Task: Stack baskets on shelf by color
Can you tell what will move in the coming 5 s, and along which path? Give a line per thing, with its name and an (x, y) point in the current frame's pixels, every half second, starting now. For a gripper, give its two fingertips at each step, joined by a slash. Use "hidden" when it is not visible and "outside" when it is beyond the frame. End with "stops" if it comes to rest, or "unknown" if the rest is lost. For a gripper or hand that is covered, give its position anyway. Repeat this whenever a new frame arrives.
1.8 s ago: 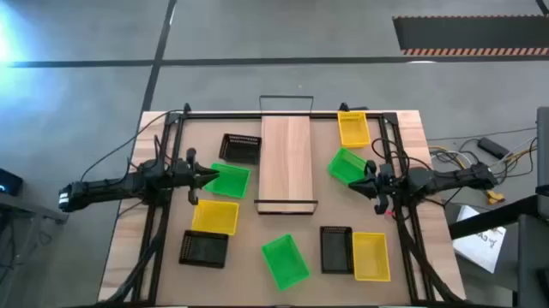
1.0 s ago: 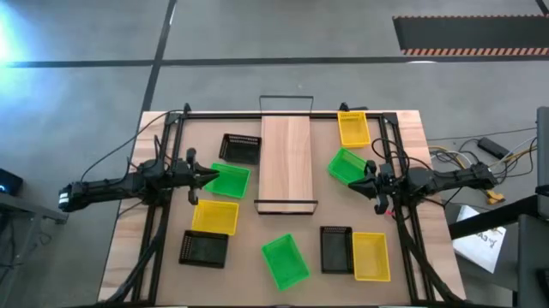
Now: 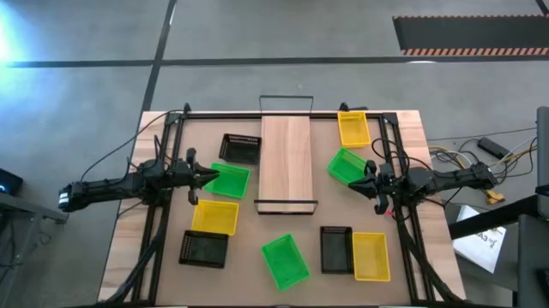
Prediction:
black plastic basket: (240, 149) (240, 149) (240, 149) (240, 149) (240, 149) (240, 149) (243, 147) (259, 137) (275, 127) (281, 125) (285, 126)
robot's left gripper: (221, 175)/(222, 177) (216, 157)/(217, 159) (213, 142)/(213, 143) (228, 128)/(228, 129) (212, 141)/(215, 141) (217, 143)/(227, 145) (224, 143)/(225, 143) (233, 116)/(233, 116) (259, 125)/(259, 125) (269, 126)/(269, 126) (267, 125)/(272, 124)

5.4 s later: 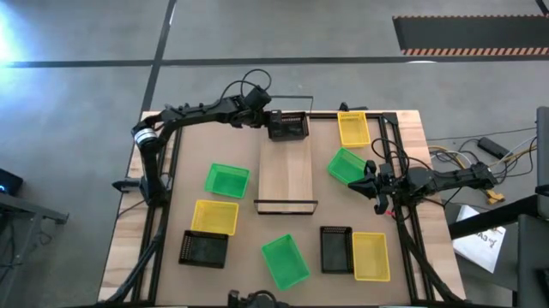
robot's left gripper: (267, 122)/(271, 121) (266, 118)/(268, 118) (276, 137)/(277, 137) (271, 135)/(272, 136) (264, 130)/(265, 130) (266, 131)/(273, 132) (268, 125)/(273, 125) (273, 124)/(278, 125) (276, 119)/(280, 120) (273, 122)/(281, 124) (274, 125)/(276, 125)

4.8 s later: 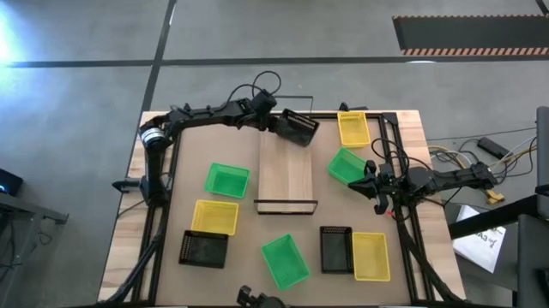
black plastic basket: (297, 127) (294, 126) (285, 124) stops
robot's left gripper: (274, 124)/(277, 125) (274, 126)/(275, 126) (264, 124)/(264, 124) (266, 130)/(266, 130) (266, 132)/(269, 131) (263, 130)/(270, 131) (256, 124)/(262, 128) (250, 139)/(256, 143) (249, 139)/(255, 143) stops
robot's right gripper: (347, 187)/(347, 187) (347, 187)/(347, 187) (347, 187)/(347, 187) (347, 187)/(347, 187) (347, 187)/(347, 187) (347, 187)/(347, 187) (347, 187)/(347, 187) (348, 186)/(348, 186) (376, 149)/(376, 149) (357, 153)/(357, 153) (367, 184)/(375, 187)

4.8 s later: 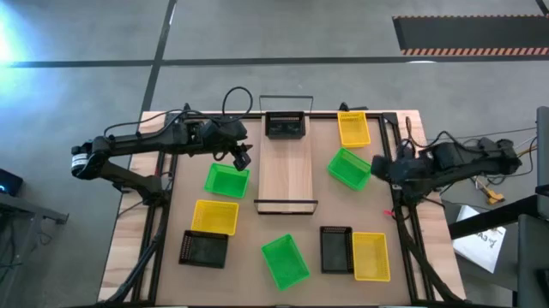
green plastic basket: (351, 169) (350, 169) (350, 169) (343, 168) (326, 161) (296, 154) (286, 153) stops
robot's left gripper: (248, 138)/(252, 145) (252, 137)/(255, 145) (252, 140)/(256, 148) (253, 142)/(256, 150) (247, 136)/(250, 144) (239, 128)/(243, 136) stops
robot's right gripper: (373, 181)/(375, 181) (368, 180)/(378, 186) (363, 174)/(370, 178) (356, 177)/(359, 178) (348, 165)/(348, 165) (307, 155)/(307, 155) (303, 153)/(303, 153) (305, 154)/(307, 155) (315, 150)/(324, 149) (329, 207)/(334, 202) (318, 268)/(322, 256)

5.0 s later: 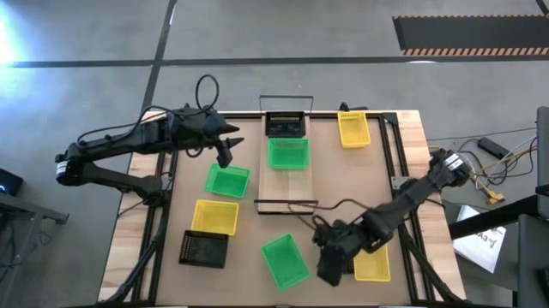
yellow plastic basket: (371, 256) (371, 256) (371, 256) (371, 256) (371, 256) (371, 256) (371, 256) (373, 248) (369, 217) (334, 200) (298, 183)
robot's left gripper: (240, 130)/(244, 138) (238, 137)/(242, 144) (230, 153)/(234, 159) (231, 154)/(234, 162) (233, 155)/(235, 163) (240, 153)/(242, 161) (251, 154)/(254, 161) (250, 142)/(254, 149) (247, 128)/(250, 137) (235, 127)/(237, 136) (229, 127)/(231, 136)
robot's right gripper: (318, 268)/(322, 256) (318, 289)/(325, 277) (351, 298)/(364, 295) (357, 296)/(367, 287) (362, 259)/(364, 245) (367, 243)/(366, 232) (367, 239)/(367, 232) (377, 236)/(377, 236) (384, 197)/(384, 197) (345, 172)/(345, 172) (312, 183)/(312, 183)

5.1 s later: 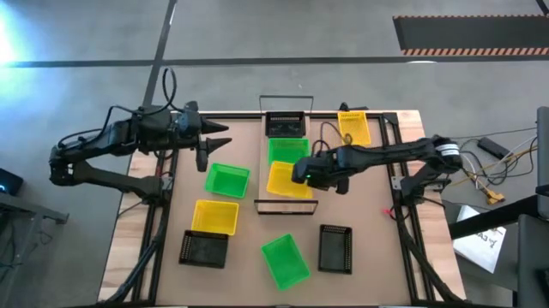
black plastic basket: (335, 249) (335, 249) (335, 249) (335, 249) (335, 249) (335, 249) (335, 249) (346, 243) (343, 190) (310, 133) (284, 114)
robot's left gripper: (229, 129)/(232, 138) (225, 128)/(227, 138) (225, 128)/(227, 138) (225, 129)/(227, 138) (234, 136)/(237, 144) (242, 144)/(246, 150) (247, 148)/(252, 153) (245, 146)/(249, 152) (244, 136)/(247, 144) (241, 132)/(244, 140) (234, 129)/(237, 138)
robot's right gripper: (309, 184)/(309, 184) (303, 187)/(303, 187) (305, 188)/(310, 188) (325, 167)/(334, 165) (349, 162)/(356, 159) (337, 221)/(339, 211) (336, 236)/(336, 225) (344, 229)/(344, 229) (373, 201)/(373, 201) (325, 125)/(325, 125) (300, 116)/(300, 116)

